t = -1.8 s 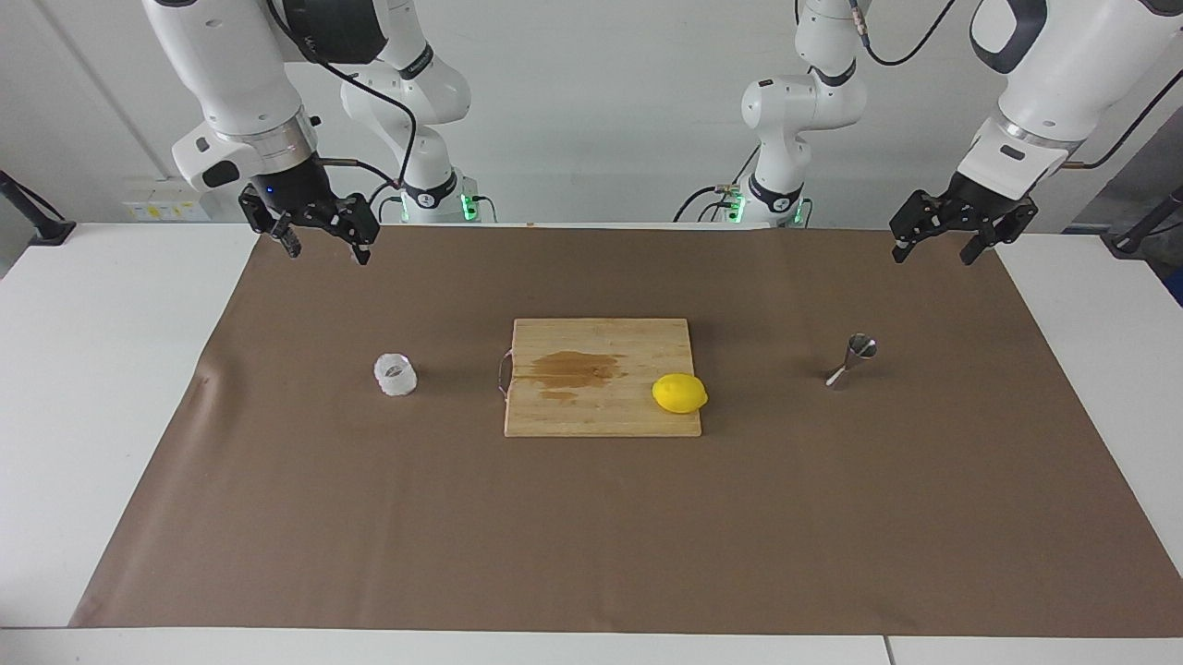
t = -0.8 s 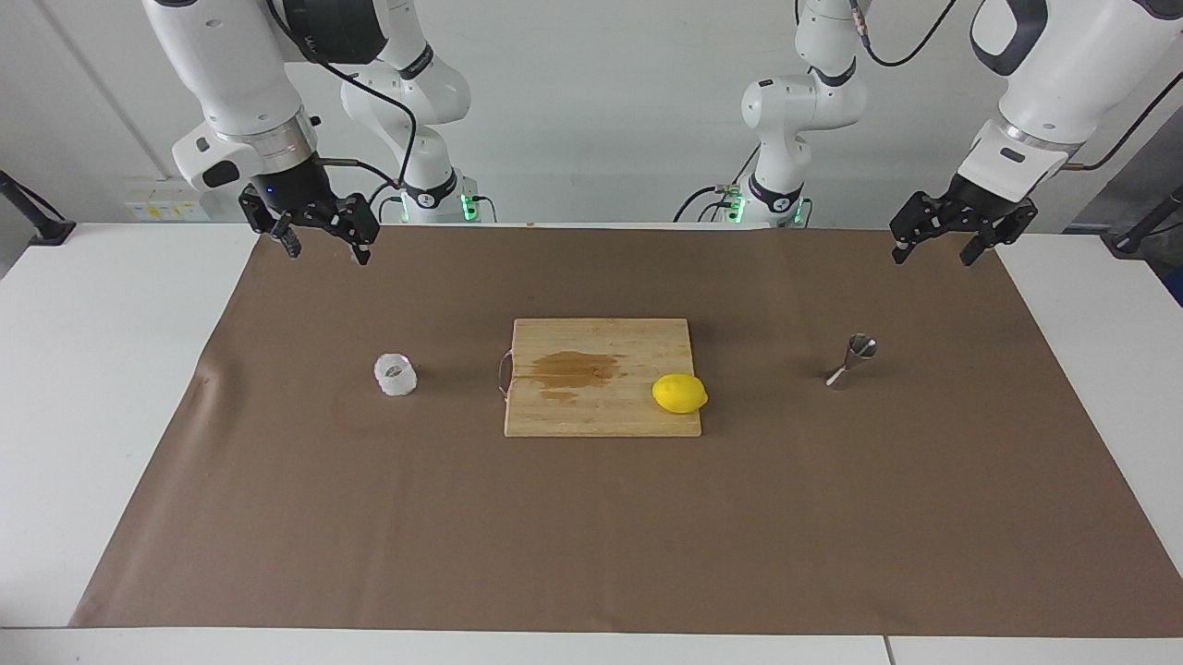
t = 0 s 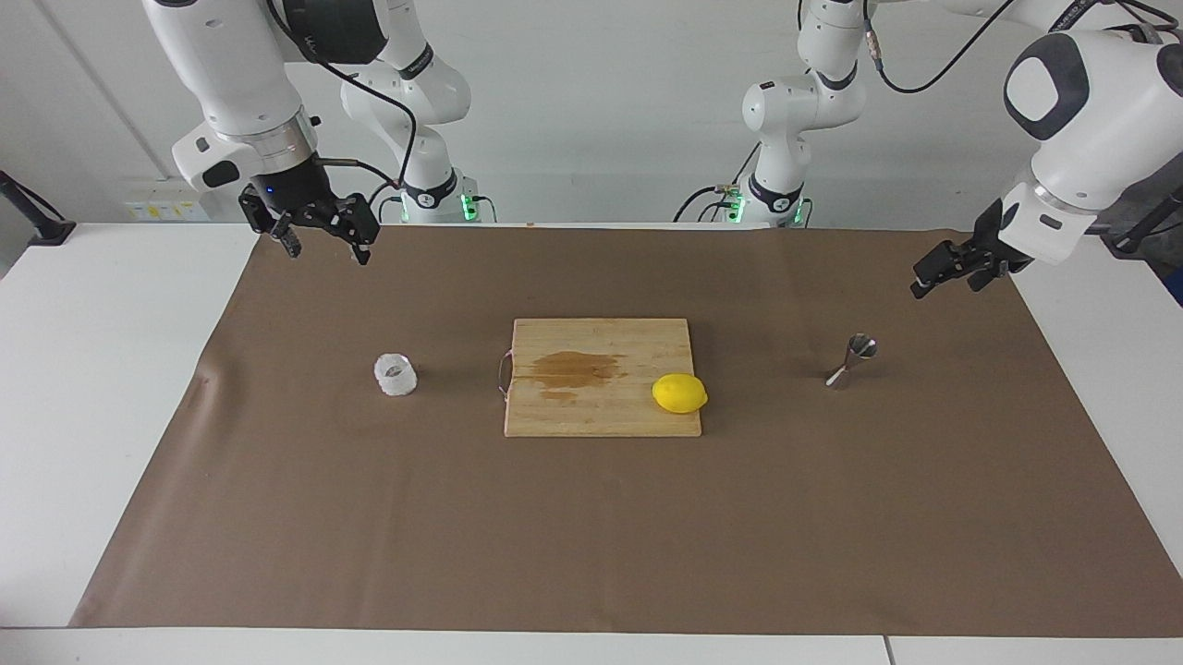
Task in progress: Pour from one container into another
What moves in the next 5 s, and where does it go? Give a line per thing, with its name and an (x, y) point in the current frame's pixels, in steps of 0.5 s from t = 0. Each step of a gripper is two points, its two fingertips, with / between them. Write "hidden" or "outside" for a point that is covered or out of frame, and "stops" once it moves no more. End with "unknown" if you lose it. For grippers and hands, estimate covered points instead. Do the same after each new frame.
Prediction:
robot's left gripper: (927, 296)/(977, 287) (945, 335)/(965, 311) (911, 355)/(917, 320) (904, 364)/(901, 325) (896, 375)/(889, 335) (883, 375)/(876, 334) (875, 367)/(866, 327) (873, 372)/(862, 330) stops

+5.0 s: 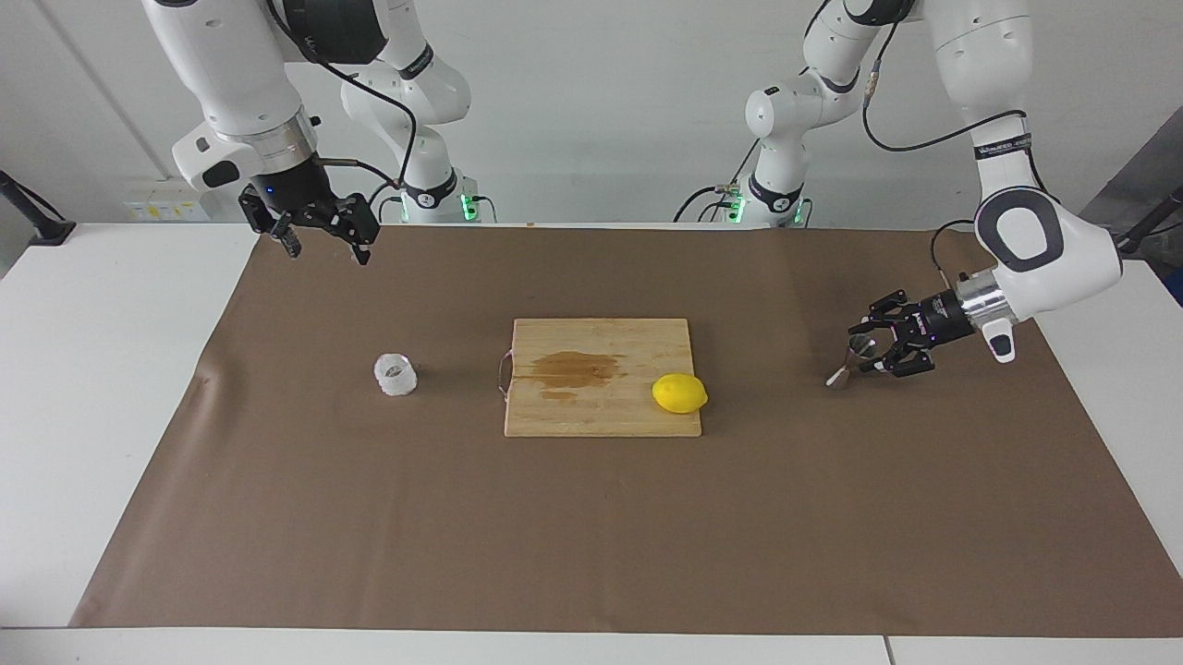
metal jigger: (850, 360) (850, 360) (850, 360) (848, 358) (810, 345) (694, 332) (610, 347) (580, 349) stops
robot's left gripper: (865, 371)/(855, 336) (863, 368)/(854, 339) (861, 366)/(854, 342) (863, 363)/(855, 338) (814, 347)/(809, 319) (709, 331)/(708, 304) (601, 344)/(602, 318) (572, 350)/(575, 325) (565, 351)/(568, 326) stops

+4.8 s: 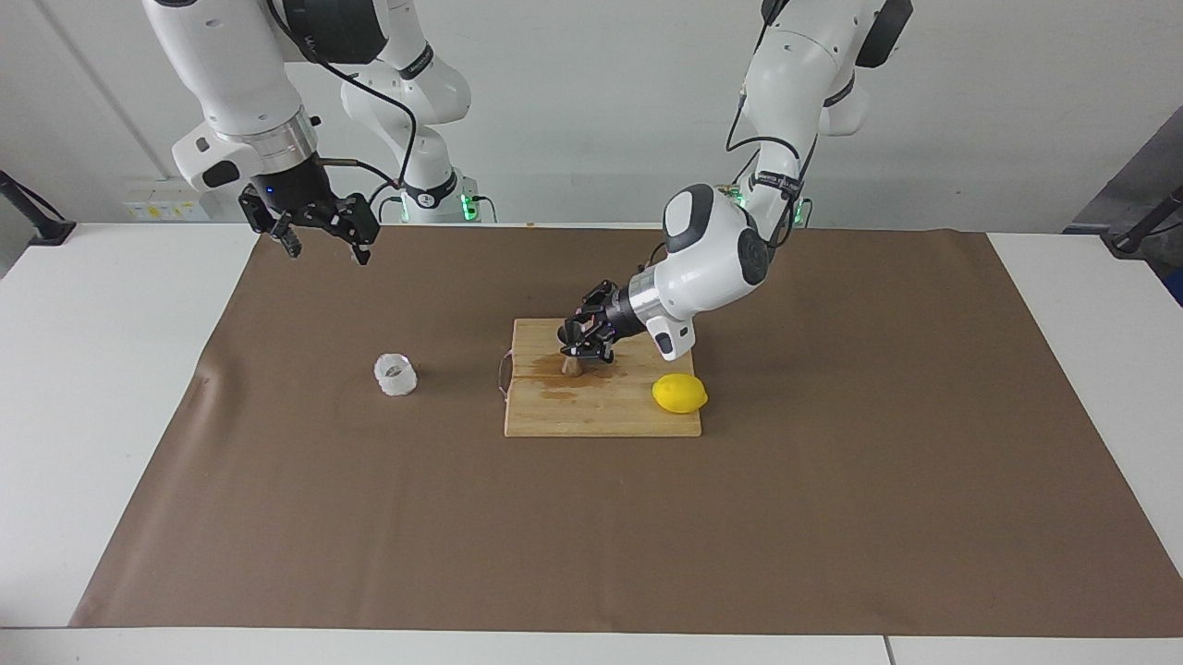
robot's left gripper: (565, 353)/(568, 328) (573, 362)/(579, 317) (629, 361)/(642, 316) (748, 360)/(759, 314) (844, 342)/(865, 304) (878, 338)/(928, 318) (929, 318)/(993, 314) (930, 244)/(1000, 245) (915, 232)/(984, 234) stops
robot's right gripper: (299, 252)/(363, 259) (299, 257)/(365, 260) (304, 299)/(369, 281) (310, 343)/(358, 304) (342, 380)/(368, 334) (356, 391)/(372, 348) (369, 397)/(381, 355) (392, 395)/(402, 354) (405, 391)/(412, 363) (409, 390)/(414, 367) (445, 380)/(451, 355)

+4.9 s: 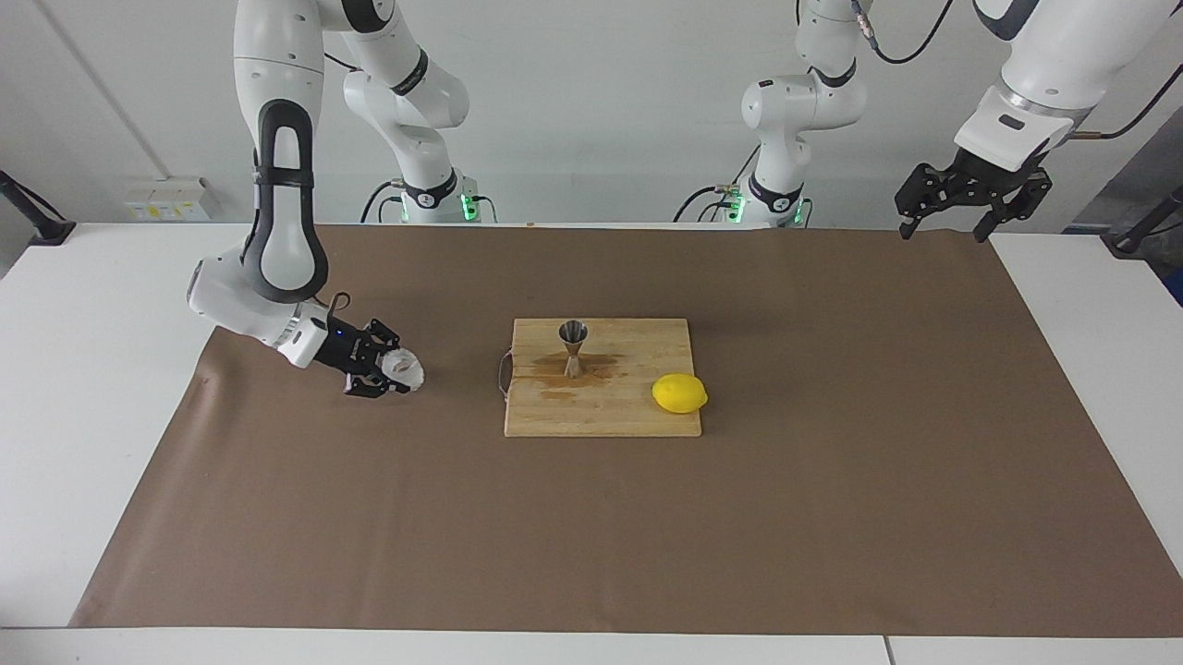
small translucent cup: (401, 371) (462, 353) (488, 349) (521, 338) (540, 332) (541, 332) (541, 334) (545, 330) (546, 323) stops
robot's right gripper: (438, 382)/(445, 357) (469, 375)/(477, 350) (499, 369)/(506, 343) (528, 358)/(532, 334) (534, 355)/(535, 333) (535, 356)/(535, 335) (538, 355)/(537, 335) (538, 349)/(536, 331) (539, 342)/(536, 326) stops

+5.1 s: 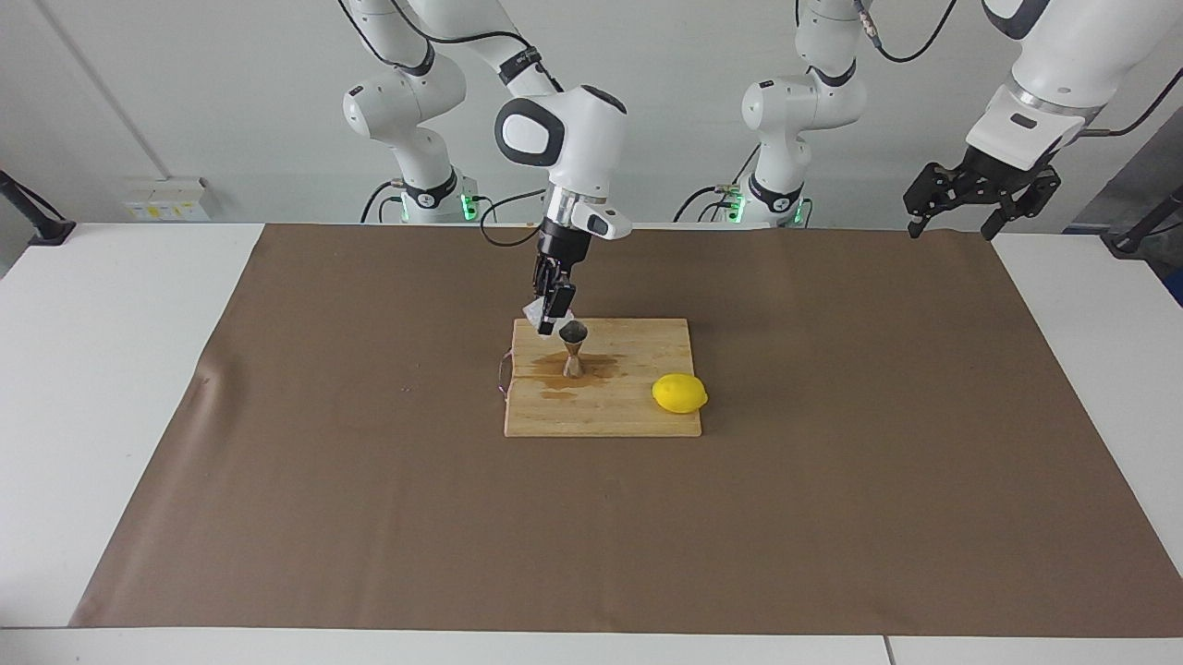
small translucent cup: (549, 316) (549, 316) (551, 315) (556, 312) (547, 314) (537, 319) (513, 330) (446, 354) (404, 364) (397, 371) (394, 373)
robot's right gripper: (543, 335)/(538, 321) (545, 334)/(538, 322) (545, 334)/(539, 321) (551, 331)/(547, 318) (544, 333)/(545, 317) (526, 343)/(529, 324) (498, 363)/(504, 341) (444, 378)/(452, 355) (408, 383)/(415, 361) (401, 391)/(409, 366) (384, 398)/(401, 357)

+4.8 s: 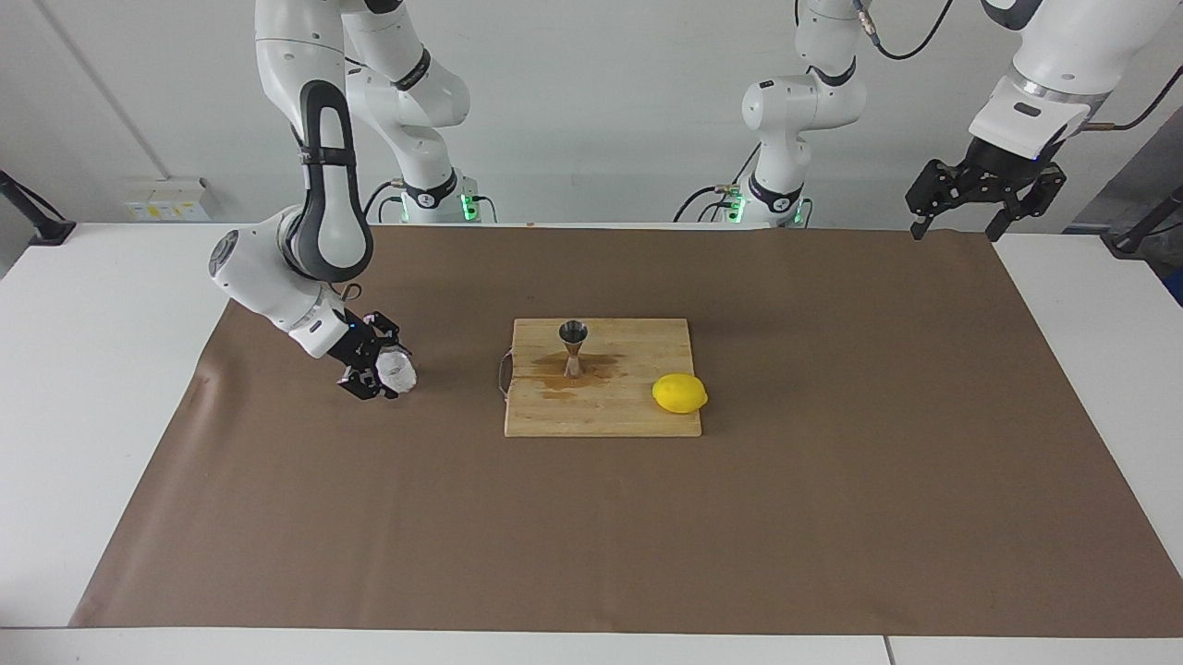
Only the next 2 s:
robot's right gripper: (391, 398)/(405, 357) (364, 388)/(390, 346) (343, 365)/(385, 324) (304, 328)/(370, 303) (297, 278)/(368, 277)

